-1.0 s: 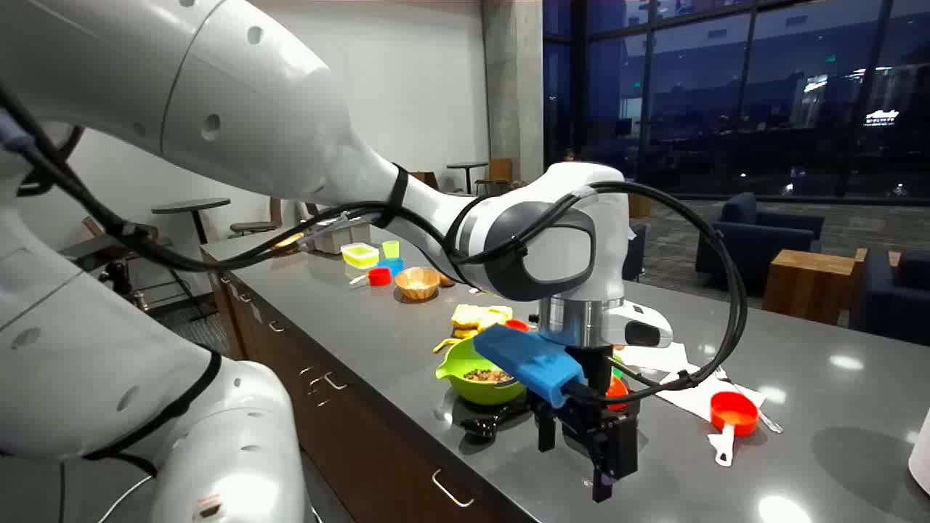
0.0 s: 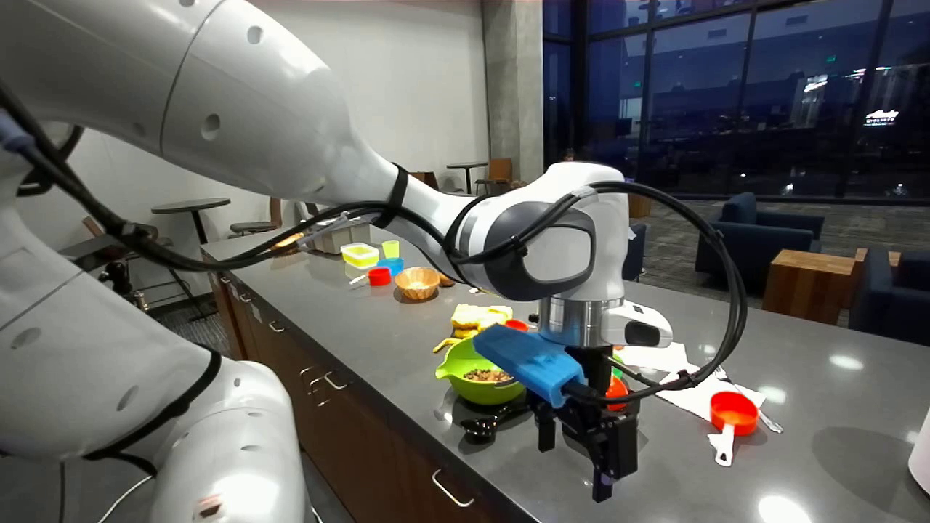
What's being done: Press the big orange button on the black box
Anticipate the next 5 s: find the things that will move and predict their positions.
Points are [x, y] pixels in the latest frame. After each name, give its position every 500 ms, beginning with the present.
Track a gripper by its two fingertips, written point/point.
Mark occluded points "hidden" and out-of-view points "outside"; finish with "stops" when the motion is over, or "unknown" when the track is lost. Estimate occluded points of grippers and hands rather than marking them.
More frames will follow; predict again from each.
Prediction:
gripper: [602, 496]/[550, 451] [602, 496]/[550, 451] [613, 458]/[556, 425] [623, 395]/[563, 378] [624, 359]/[569, 347] [626, 360]/[571, 348] [619, 367]/[564, 353] [612, 362]/[560, 347] [618, 354]/[566, 342] [614, 360]/[579, 351] [597, 361]/[592, 360]

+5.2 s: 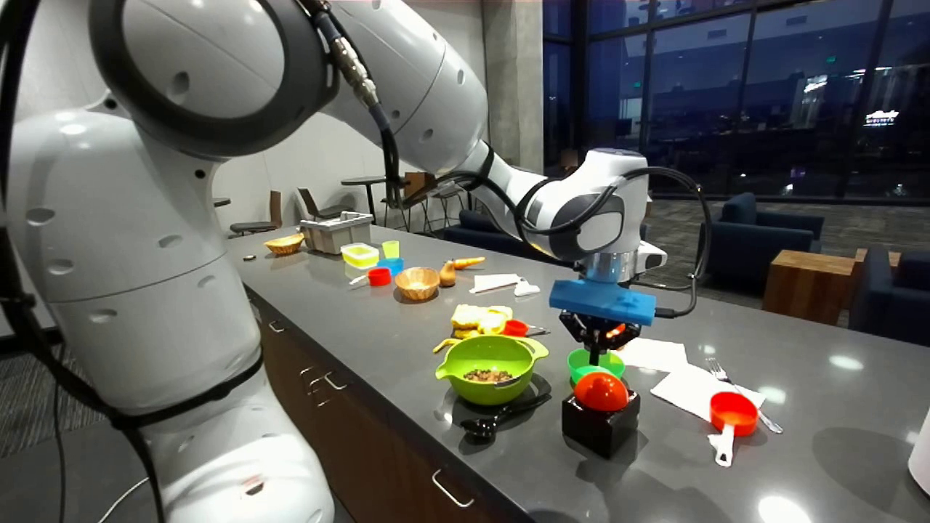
gripper: [595, 363]/[595, 363] [596, 374]/[595, 374] [595, 379]/[595, 379] [595, 379]/[595, 379] [597, 379]/[596, 379] [597, 379]/[597, 378] [599, 378]/[598, 378] [600, 378]/[600, 378] [607, 381]/[607, 381] [616, 380]/[616, 380] [634, 363]/[619, 360]

